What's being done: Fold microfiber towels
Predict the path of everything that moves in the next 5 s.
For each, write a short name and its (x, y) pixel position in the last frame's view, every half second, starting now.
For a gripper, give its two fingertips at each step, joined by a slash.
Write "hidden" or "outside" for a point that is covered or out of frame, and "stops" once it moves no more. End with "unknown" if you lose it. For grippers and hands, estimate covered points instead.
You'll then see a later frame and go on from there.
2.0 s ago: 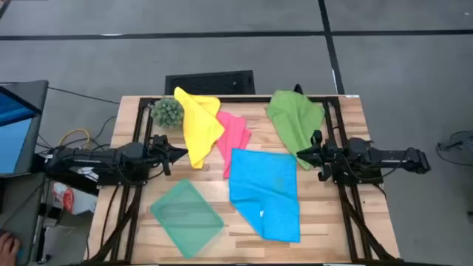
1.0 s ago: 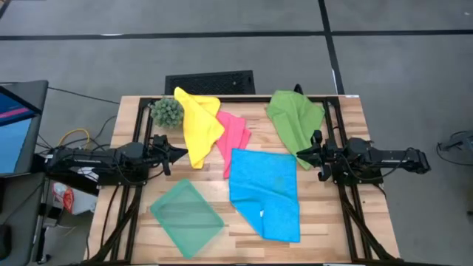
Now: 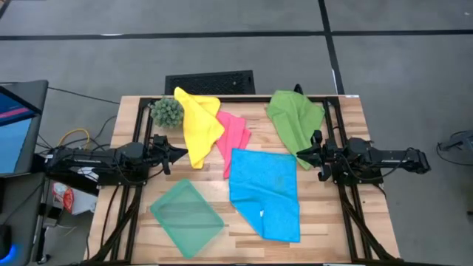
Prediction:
robot's left gripper: (189, 151)/(189, 151) (189, 151)/(189, 151) (188, 147)/(188, 147) (187, 143)/(187, 143) (173, 124)/(173, 124) (192, 128)/(191, 132) (232, 155)/(231, 161) (255, 180)/(253, 186) (261, 192)/(258, 198) (266, 198)/(264, 204) (265, 199)/(262, 209)
robot's right gripper: (297, 156)/(296, 153) (297, 156)/(296, 153) (297, 156)/(296, 153) (298, 155)/(297, 152) (309, 135)/(308, 133) (302, 140)/(301, 137) (307, 182)/(306, 180) (314, 205)/(314, 203) (313, 227)/(312, 225) (310, 230)/(310, 227) (310, 236)/(309, 233)

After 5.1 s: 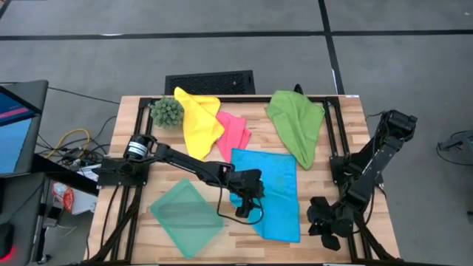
robot's left gripper: (264, 197)/(262, 207) (262, 199)/(259, 209) (261, 200)/(258, 210) (260, 203)/(258, 208) (260, 205)/(260, 205) (265, 205)/(265, 205) (259, 202)/(259, 202) (257, 195)/(257, 195) (251, 186)/(251, 186) (251, 179)/(251, 179) (251, 179)/(251, 179)
robot's right gripper: (310, 236)/(309, 232) (309, 236)/(308, 232) (309, 236)/(308, 233) (309, 236)/(308, 232) (307, 234)/(306, 231) (301, 231)/(301, 228) (295, 227)/(294, 224) (297, 218)/(297, 217) (296, 221)/(294, 209) (298, 231)/(296, 221) (290, 243)/(287, 233)

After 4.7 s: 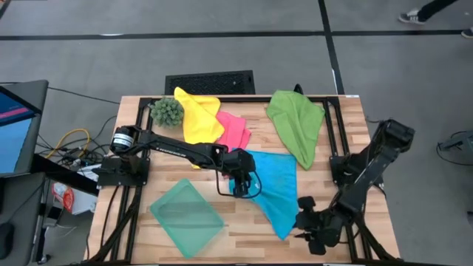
blue microfiber towel: (268, 187) (268, 187) (268, 187) (268, 187) (268, 187) (267, 182) (265, 178) (263, 175) stops
robot's left gripper: (252, 179)/(252, 179) (251, 179)/(251, 179) (251, 179)/(251, 179) (251, 179)/(251, 179) (251, 182)/(251, 182) (241, 181)/(241, 181) (236, 166)/(236, 166) (236, 156)/(236, 156) (237, 155)/(237, 155) (237, 152)/(237, 152) (237, 150)/(238, 153)
robot's right gripper: (294, 238)/(292, 228) (288, 245)/(284, 234) (284, 241)/(281, 231) (281, 235)/(280, 233) (285, 235)/(285, 235) (291, 198)/(291, 197) (295, 178)/(295, 177) (297, 171)/(298, 171) (296, 165)/(297, 164) stops

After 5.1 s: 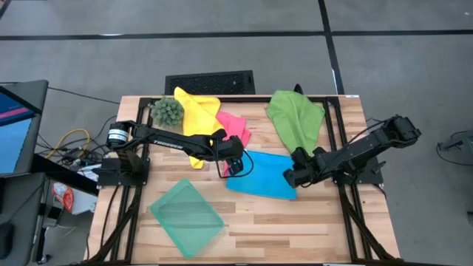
translucent green tray: (187, 218) (187, 218) (187, 218) (187, 218) (187, 218) (190, 214) (193, 213) stops
robot's left gripper: (236, 148)/(238, 153) (242, 172)/(242, 178) (241, 187)/(239, 195) (234, 184)/(230, 195) (232, 182)/(227, 193) (231, 182)/(227, 192) (229, 185)/(229, 187) (227, 185)/(227, 185) (232, 183)/(232, 183) stops
robot's right gripper: (296, 164)/(299, 162) (291, 178)/(295, 171) (293, 203)/(294, 194) (292, 207)/(294, 195) (291, 207)/(293, 196) (291, 206)/(294, 196) (291, 205)/(293, 198) (291, 207)/(292, 204) (295, 204)/(295, 201) (288, 207)/(289, 197) (289, 206)/(290, 202)

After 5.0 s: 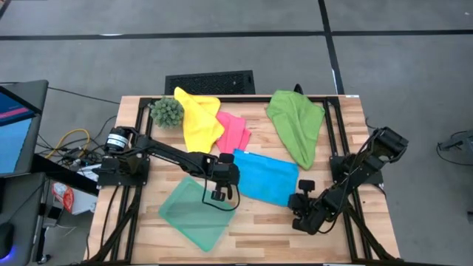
blue microfiber towel: (263, 178) (267, 175) (271, 171) (269, 167) stops
robot's left gripper: (233, 180)/(233, 180) (234, 181)/(234, 181) (240, 165)/(240, 165) (240, 152)/(240, 152) (239, 150)/(240, 150) (239, 149)/(241, 155) (254, 154)/(255, 160) (257, 157)/(258, 162) (260, 160)/(262, 164) (259, 163)/(261, 168) (257, 162)/(259, 167)
robot's right gripper: (289, 206)/(290, 202) (294, 197)/(295, 196) (301, 184)/(302, 183) (301, 170)/(302, 168) (300, 166)/(302, 165) (299, 167)/(304, 164) (300, 166)/(307, 162) (301, 173)/(310, 172) (298, 172)/(308, 173) (297, 172)/(307, 173) (294, 172)/(304, 173)

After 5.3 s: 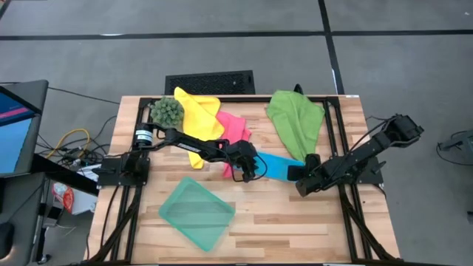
blue microfiber towel: (269, 166) (271, 170) (271, 179) (265, 182) (252, 175) (248, 174) stops
robot's left gripper: (256, 162)/(258, 167) (260, 171)/(262, 176) (265, 171)/(266, 176) (254, 170)/(255, 176) (237, 161)/(238, 167) (227, 162)/(228, 168) (225, 162)/(226, 168) (231, 168)/(232, 174) (248, 174)/(249, 180) (241, 170)/(242, 176) (243, 163)/(245, 169)
robot's right gripper: (296, 172)/(301, 173) (300, 179)/(300, 180) (302, 192)/(303, 192) (281, 183)/(282, 183) (257, 174)/(258, 174) (242, 172)/(243, 172) (240, 169)/(244, 167) (248, 166)/(256, 161) (259, 177)/(266, 173) stops

